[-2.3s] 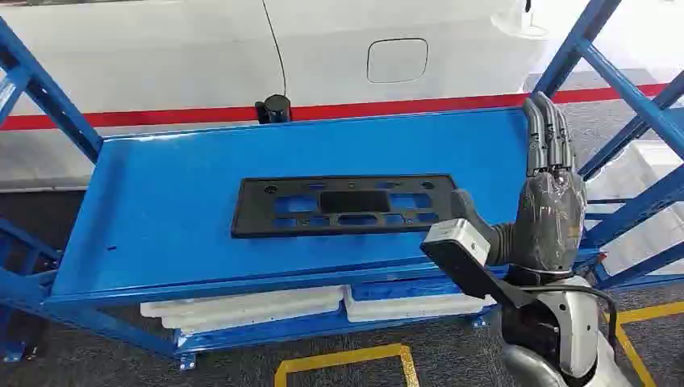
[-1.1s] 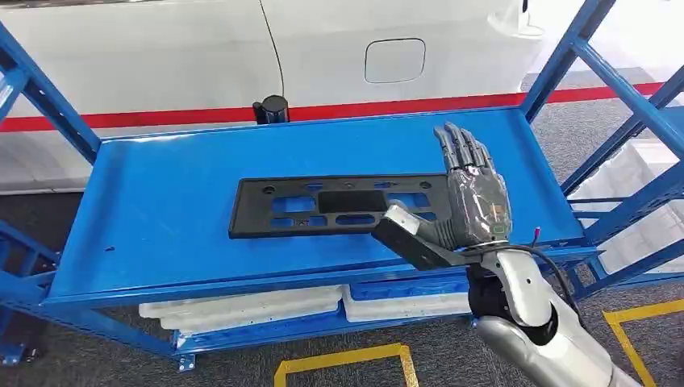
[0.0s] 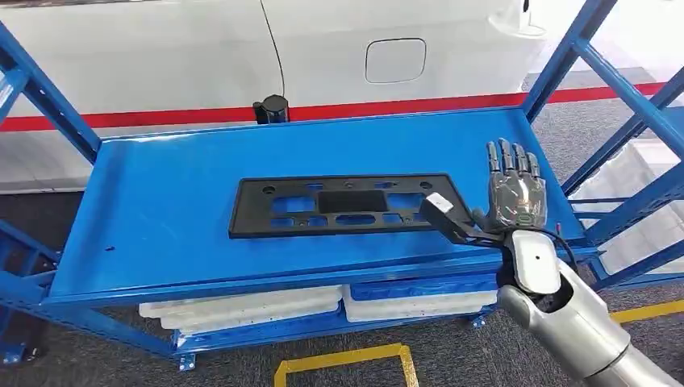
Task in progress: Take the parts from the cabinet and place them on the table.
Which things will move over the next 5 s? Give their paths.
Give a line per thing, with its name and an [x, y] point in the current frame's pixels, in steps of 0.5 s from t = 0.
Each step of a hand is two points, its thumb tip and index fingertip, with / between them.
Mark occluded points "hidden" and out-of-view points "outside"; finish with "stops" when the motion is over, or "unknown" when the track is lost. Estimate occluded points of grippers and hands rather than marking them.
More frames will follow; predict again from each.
five-fingered robot hand: [462, 214]/[491, 143] [457, 223]/[482, 158] [452, 232]/[473, 172] [448, 240]/[468, 182] [444, 246]/[468, 184] [441, 252]/[467, 187] [446, 243]/[452, 173] [422, 246]/[409, 181] [404, 253]/[385, 188] [400, 256]/[384, 190] [409, 256]/[397, 192]

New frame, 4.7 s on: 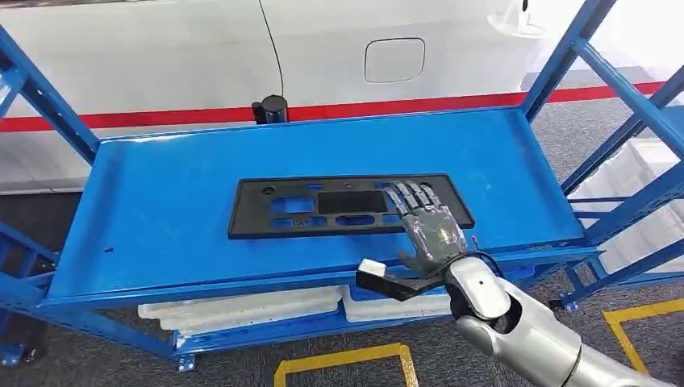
five-fingered robot hand: [401, 254]/[386, 189] [415, 257]/[404, 193] [427, 252]/[417, 190] [430, 252]/[420, 191] [429, 251]/[413, 193] [408, 248]/[389, 193] [348, 245]/[328, 190] [343, 244]/[320, 189] [350, 247]/[327, 193] [364, 246]/[344, 192] [388, 244]/[373, 189]

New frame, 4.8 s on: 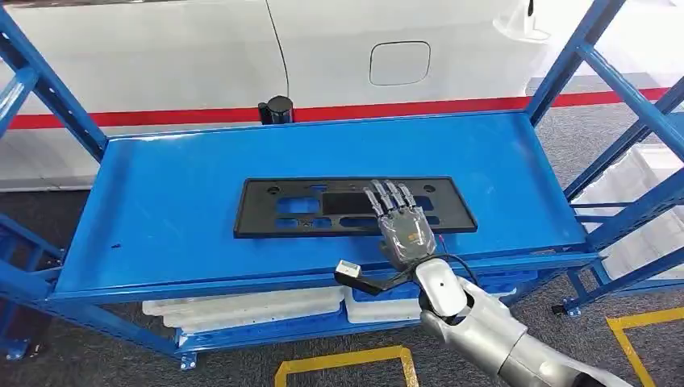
black license plate holder: [354, 207] [354, 207] [354, 207] [354, 207] [353, 209] [368, 178] [388, 138] [408, 99] [489, 66] [574, 75] [650, 110]
blue shelf crossbeam: [323, 279] [323, 279] [323, 279] [323, 279] [323, 279] [325, 286] [328, 296] [331, 305] [337, 320] [336, 324] [328, 318]
five-fingered robot hand: [382, 244]/[366, 189] [398, 243]/[385, 189] [415, 243]/[405, 189] [427, 232]/[419, 197] [431, 223]/[425, 207] [439, 209]/[437, 196] [448, 193]/[450, 180] [458, 177]/[463, 164] [503, 152]/[513, 142] [574, 160]/[585, 145] [657, 191]/[666, 167]

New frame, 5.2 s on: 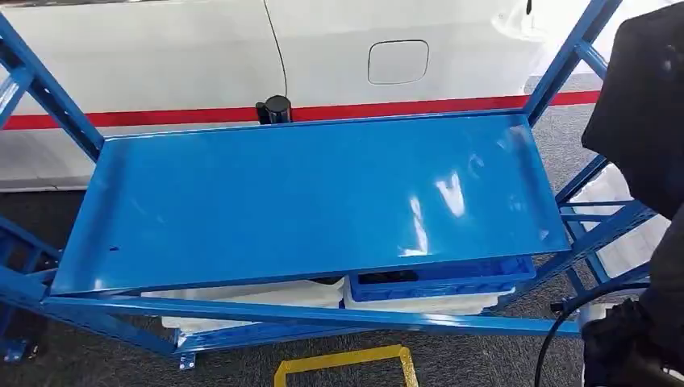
black license plate holder: [656, 115] [646, 106] [646, 102] [647, 103] [646, 105] [649, 105] [651, 93] [657, 91] [655, 105] [610, 118] [541, 128]
blue shelf crossbeam: [327, 316] [327, 316] [327, 316] [327, 316] [325, 315] [320, 310] [318, 291] [320, 255] [319, 217] [315, 188] [310, 163]
blue shelf panel: [313, 200] [313, 200] [313, 200] [313, 200] [311, 198] [307, 195] [301, 182] [298, 156] [296, 129] [302, 109] [311, 92]
five-fingered robot hand: [678, 198]/[682, 169] [676, 190]/[680, 160] [678, 188]/[681, 159] [680, 195]/[682, 165] [680, 203]/[682, 171] [680, 203]/[682, 171] [677, 152]/[665, 131] [644, 110]/[618, 104] [584, 103]/[557, 105] [508, 116]/[487, 116] [424, 140]/[409, 132]

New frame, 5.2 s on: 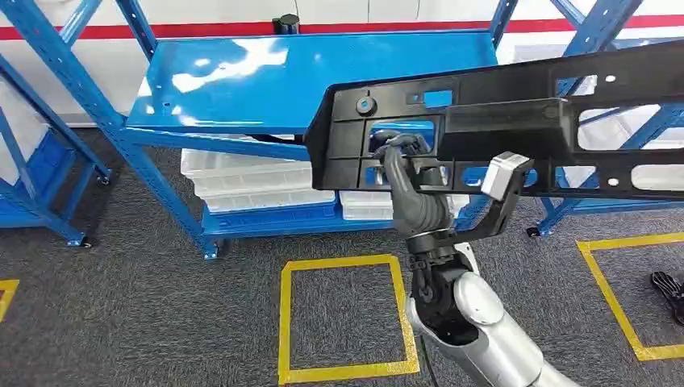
black license plate holder: [513, 132] [501, 143] [501, 153] [538, 158] [527, 156] [516, 148] [508, 140] [502, 137] [493, 134] [488, 133] [481, 129]
blue shelf crossbeam: [308, 153] [374, 166] [442, 181] [511, 198] [553, 202] [595, 222] [637, 238] [665, 241] hidden hidden hidden
blue shelf panel: [315, 86] [392, 94] [468, 106] [532, 128] [575, 138] [619, 157] [659, 178] [675, 192] hidden hidden hidden
five-fingered robot hand: [390, 150]/[378, 139] [381, 166]/[368, 154] [385, 179]/[371, 166] [426, 176]/[411, 162] [414, 174]/[399, 161] [401, 170]/[386, 157] [391, 168]/[375, 154] [385, 171]/[368, 156] [378, 174]/[361, 159] [373, 175]/[355, 161] [366, 176]/[348, 163]

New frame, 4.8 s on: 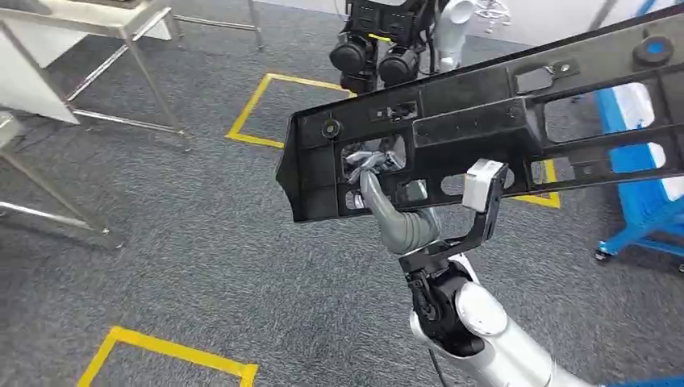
black license plate holder: [481, 128] [483, 131] [478, 132] [470, 131] [464, 134] [450, 139] [437, 144] [429, 145] [428, 146] [421, 147] [418, 155]
five-fingered robot hand: [366, 173]/[347, 160] [366, 180]/[348, 167] [355, 186]/[337, 172] [339, 192]/[321, 178] [333, 195]/[315, 182] [324, 200]/[307, 187] [312, 208]/[294, 195] [302, 211]/[284, 198] stops

